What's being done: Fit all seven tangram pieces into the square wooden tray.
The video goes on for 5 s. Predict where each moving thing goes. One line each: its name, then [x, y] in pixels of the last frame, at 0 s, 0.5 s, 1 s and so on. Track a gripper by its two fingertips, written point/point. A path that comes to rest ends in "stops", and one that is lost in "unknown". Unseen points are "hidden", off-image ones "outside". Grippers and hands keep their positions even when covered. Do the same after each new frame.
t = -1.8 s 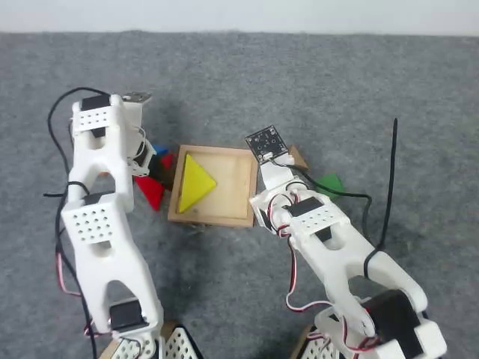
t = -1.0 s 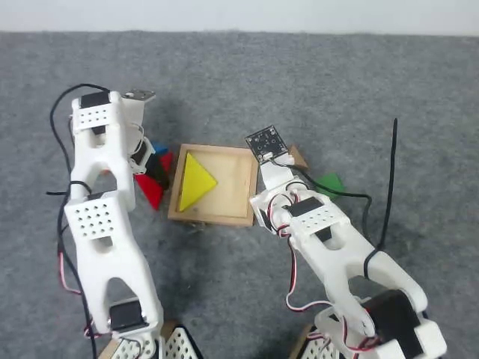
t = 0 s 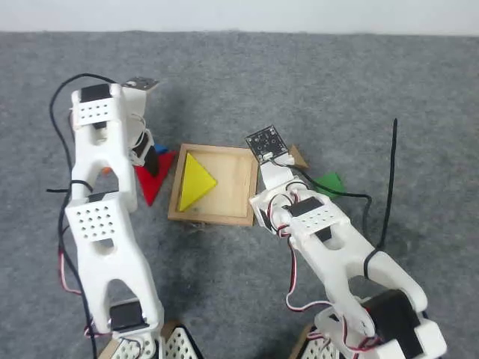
square wooden tray: [213, 185] [214, 185] [214, 185] [214, 185] [219, 189] [224, 193] [232, 199] [248, 210] [262, 219] [268, 224] [270, 226]
large yellow triangle: [195, 182] [195, 182] [195, 182] [195, 182] [200, 183] [204, 185] [213, 190] [228, 200] [243, 210] [251, 215] [254, 217]
large red triangle: [153, 175] [154, 174] [156, 174] [157, 173] [165, 174] [172, 176] [182, 181] [197, 191] [210, 201] [219, 208] [223, 212]
green square: [329, 186] [329, 186] [329, 186] [329, 186] [330, 186] [330, 185] [331, 185] [334, 185] [337, 185] stops
left gripper: [155, 175]/[142, 165] [155, 174]/[144, 164] [155, 173]/[146, 163] [156, 171]/[147, 162] [162, 173]/[155, 163] [168, 175]/[162, 164] [177, 181]/[171, 170] [190, 193]/[185, 181] [203, 204]/[199, 192] [213, 211]/[207, 200] [221, 218]/[212, 206]
right gripper: [274, 200]/[283, 197] [274, 200]/[283, 197] [274, 200]/[283, 197] [274, 200]/[283, 197] [276, 200]/[285, 197] [277, 200]/[286, 197] [283, 200]/[292, 197] [293, 198]/[302, 196] [303, 197]/[312, 196] [307, 199]/[316, 199] [309, 201]/[318, 201]

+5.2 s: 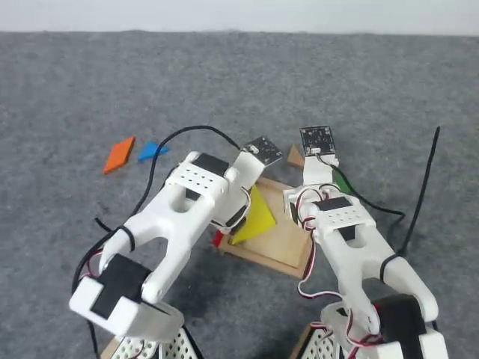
large red triangle: [224, 213] [219, 206] [219, 185] [252, 198] [286, 210] [300, 203] [302, 202] [293, 202] [281, 201] [275, 201] [274, 201]
left gripper: [224, 220]/[213, 208] [222, 211]/[213, 203] [219, 196]/[211, 190] [243, 204]/[240, 197] [268, 212]/[268, 204] [281, 207]/[281, 198] [283, 206]/[284, 197] [276, 204]/[277, 195] [267, 201]/[268, 191] [264, 201]/[263, 190] [266, 203]/[261, 191]
right gripper: [309, 202]/[318, 201] [309, 202]/[318, 201] [313, 192]/[322, 191] [349, 202]/[358, 202] [385, 211]/[395, 212] [393, 213]/[403, 215] [391, 213]/[401, 214] [390, 213]/[400, 215] [389, 214]/[399, 216] [385, 215]/[395, 216] [378, 215]/[387, 215]

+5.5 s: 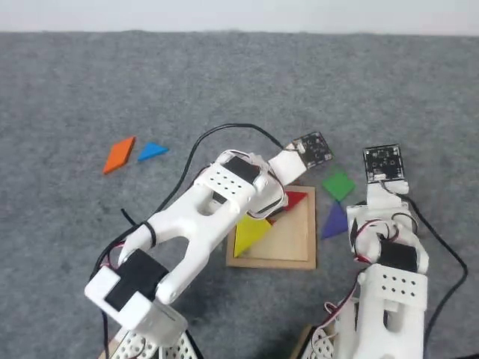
square wooden tray: [272, 226] [272, 226] [270, 227] [266, 226] [247, 212] [240, 201] [237, 197] stops
large yellow triangle: [249, 224] [249, 224] [247, 228] [243, 231] [224, 215] [216, 204] [213, 199] stops
large red triangle: [272, 202] [272, 202] [267, 203] [261, 202] [239, 189] [235, 178] [234, 174] stops
left gripper: [268, 206]/[258, 191] [216, 179]/[193, 172] [183, 191]/[163, 186] [153, 202]/[135, 199] [155, 203]/[137, 200] [155, 203]/[137, 200] [155, 205]/[138, 201] [156, 208]/[139, 203] stops
right gripper: [370, 215]/[380, 214] [338, 216]/[348, 213] [322, 210]/[331, 207] [305, 203]/[314, 201] [282, 183]/[291, 182] [270, 175]/[279, 174] [284, 169]/[294, 166] [305, 165]/[319, 159] [290, 160]/[307, 153] stops

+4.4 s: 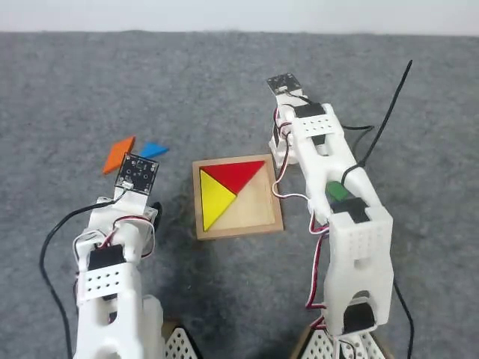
small tan triangle: hidden hidden [301, 162] hidden hidden hidden [233, 212] stops
right gripper: [289, 160]/[305, 154] [290, 160]/[304, 155] [292, 158]/[305, 154] [251, 182]/[264, 177] [231, 203]/[244, 198] [228, 206]/[241, 204] [229, 204]/[241, 209] [237, 197]/[249, 204] [247, 189]/[258, 197] [251, 189]/[262, 196] [245, 200]/[255, 204]

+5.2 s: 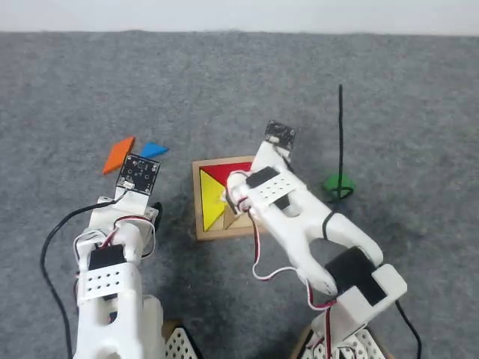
small tan triangle: [232, 214] [227, 219] [222, 224] stops
right gripper: [242, 203]/[251, 207] [233, 212]/[242, 215] [223, 216]/[232, 217] [249, 206]/[261, 205] [284, 194]/[299, 189] [319, 182]/[337, 174] [330, 187]/[347, 174] [333, 194]/[350, 177] [334, 191]/[350, 173] [295, 189]/[310, 172] [235, 206]/[249, 188]

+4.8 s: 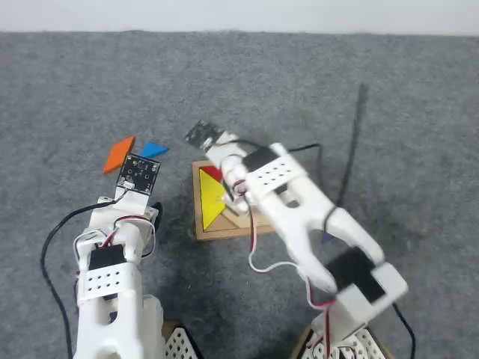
right gripper: [237, 199]/[250, 181] [232, 218]/[247, 200] [245, 202]/[259, 185] [247, 199]/[259, 185] [238, 200]/[248, 189] [321, 210]/[335, 200] [319, 226]/[338, 215] [326, 224]/[344, 217] [332, 222]/[349, 218] stops

